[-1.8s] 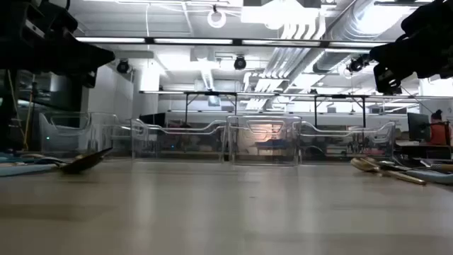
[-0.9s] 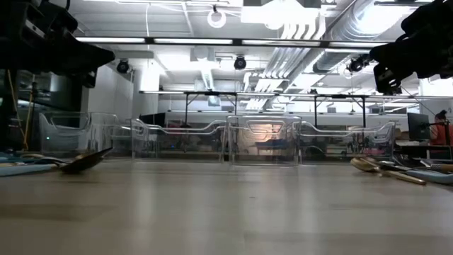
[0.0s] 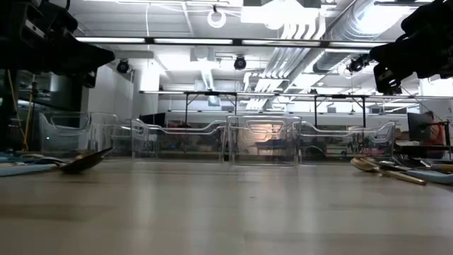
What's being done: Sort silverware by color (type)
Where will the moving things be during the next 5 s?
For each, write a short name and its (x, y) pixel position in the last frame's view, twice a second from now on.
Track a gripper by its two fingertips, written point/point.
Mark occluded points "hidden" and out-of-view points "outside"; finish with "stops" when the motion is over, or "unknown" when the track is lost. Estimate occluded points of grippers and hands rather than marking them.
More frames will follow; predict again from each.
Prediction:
robot's right gripper: (372, 56)/(372, 56) (372, 56)/(372, 56) (372, 56)/(372, 56) (372, 56)/(372, 56) (372, 56)/(372, 56) (372, 56)/(372, 56) (372, 56)/(372, 56) (371, 45)/(371, 45) outside (352, 72)/(353, 78) (451, 140)/(449, 144)

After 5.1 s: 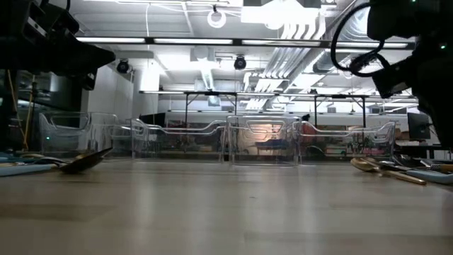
wooden-handled spoon: (425, 166) (425, 166) (418, 163) (411, 159) (407, 163) (400, 168) (395, 169) (395, 169) (395, 171) (393, 165) (389, 137)
gray-handled fork: (420, 174) (420, 174) (421, 171) (422, 169) (421, 167) (420, 166) stops
robot's right gripper: (449, 148)/(448, 149) outside outside outside (404, 120)/(403, 120) (396, 130)/(396, 130) (399, 133)/(399, 133) (412, 176)/(409, 171) (414, 179)/(406, 173) (417, 179)/(413, 178) (409, 150)/(406, 149)

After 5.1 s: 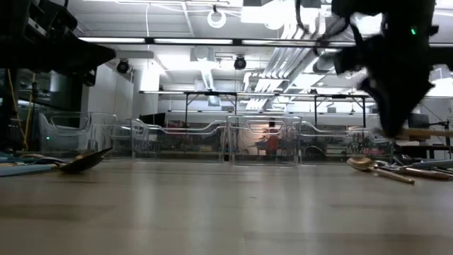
wooden-handled spoon: (388, 132) (327, 104) (266, 76) (205, 48) (205, 47) (204, 42) (204, 42) (202, 51) (174, 47) (146, 43) (135, 42)
robot's left gripper: (115, 55)/(115, 55) (115, 35)/(115, 35) (136, 47)/(135, 45) (179, 42)/(176, 34) (204, 29)/(202, 20) (208, 21)/(205, 12) (211, 20)/(211, 19) (210, 32)/(210, 32) (176, 41)/(176, 41) (148, 35)/(148, 34) (144, 33)/(144, 33)
robot's right gripper: (388, 135)/(386, 135) (278, 82)/(278, 84) (212, 59)/(213, 60) (202, 51)/(203, 52) (202, 48)/(202, 49) (201, 40)/(201, 42) (201, 41)/(201, 43) (201, 47)/(205, 53) (235, 52)/(238, 57) (277, 53)/(284, 55) (279, 45)/(284, 51)

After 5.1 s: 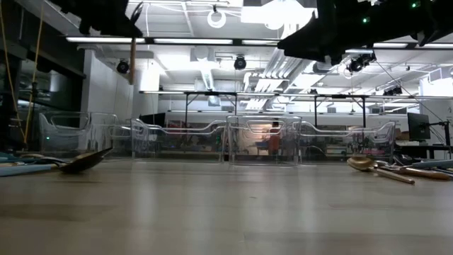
wooden-handled spoon: (134, 43) (116, 80) (99, 128) (98, 140) (98, 152) stops
robot's left gripper: (139, 36)/(140, 36) (119, 86)/(119, 86) (106, 126)/(106, 126) (106, 145)/(107, 146) (105, 141)/(109, 142) (121, 118)/(128, 117) (167, 34)/(169, 27) (153, 20)/(147, 12) (153, 19)/(149, 12) (153, 22)/(149, 15) (153, 25)/(149, 18)
robot's right gripper: (279, 46)/(284, 52) (278, 50)/(283, 56) (278, 58)/(284, 65) (278, 61)/(284, 67) (278, 62)/(285, 69) (278, 63)/(285, 69) (277, 61)/(284, 68) (274, 52)/(276, 60) (274, 52)/(276, 60) (330, 85)/(330, 87) (416, 150)/(408, 145)

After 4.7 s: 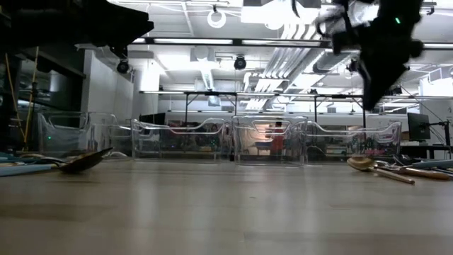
gray-handled fork: (416, 165) (416, 165) (416, 165) (417, 165) (412, 153) (346, 119) (267, 67) (240, 45) (235, 41) (229, 34) (227, 28)
robot's left gripper: (153, 24)/(149, 17) (153, 25)/(149, 18) (153, 27)/(149, 20) (153, 29)/(149, 22) (153, 28)/(149, 22) (154, 29)/(149, 22) (154, 20)/(150, 12) (181, 39)/(179, 32) (201, 51)/(201, 45) (230, 52)/(229, 46) (232, 46)/(231, 38)
robot's right gripper: (370, 112)/(367, 111) (427, 159)/(419, 155) (418, 164)/(415, 161) (422, 174)/(420, 171) (423, 167)/(422, 166) (341, 120)/(341, 120) (251, 48)/(251, 49) (232, 48)/(233, 48) (230, 23)/(230, 24) (219, 28)/(220, 28) (220, 17)/(220, 18)

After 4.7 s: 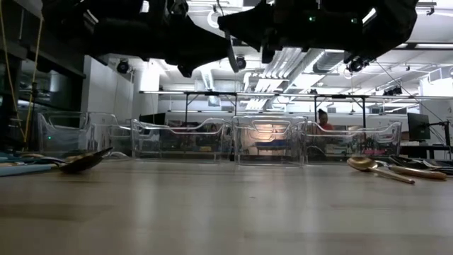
gray-handled fork: (227, 30) (228, 26) (228, 21) (209, 29) (195, 36) (188, 40) (185, 46) (184, 47) (184, 48) (182, 57) (182, 67)
robot's left gripper: (230, 51)/(230, 44) (236, 33)/(235, 24) (237, 29)/(237, 27) (222, 47)/(222, 46) (191, 53)/(192, 52) (190, 57)/(191, 56) (190, 62)/(190, 61) (189, 62)/(190, 61) (188, 65)/(189, 64) (188, 64)/(189, 63) (183, 80)/(184, 79)
robot's right gripper: (219, 22)/(220, 23) (221, 11)/(221, 12) (221, 8)/(221, 9) (235, 28)/(239, 35) (259, 44)/(263, 50) (260, 50)/(263, 56) (261, 55)/(265, 62) (262, 60)/(266, 67) (263, 63)/(267, 70) (263, 63)/(267, 70) (260, 59)/(265, 66)

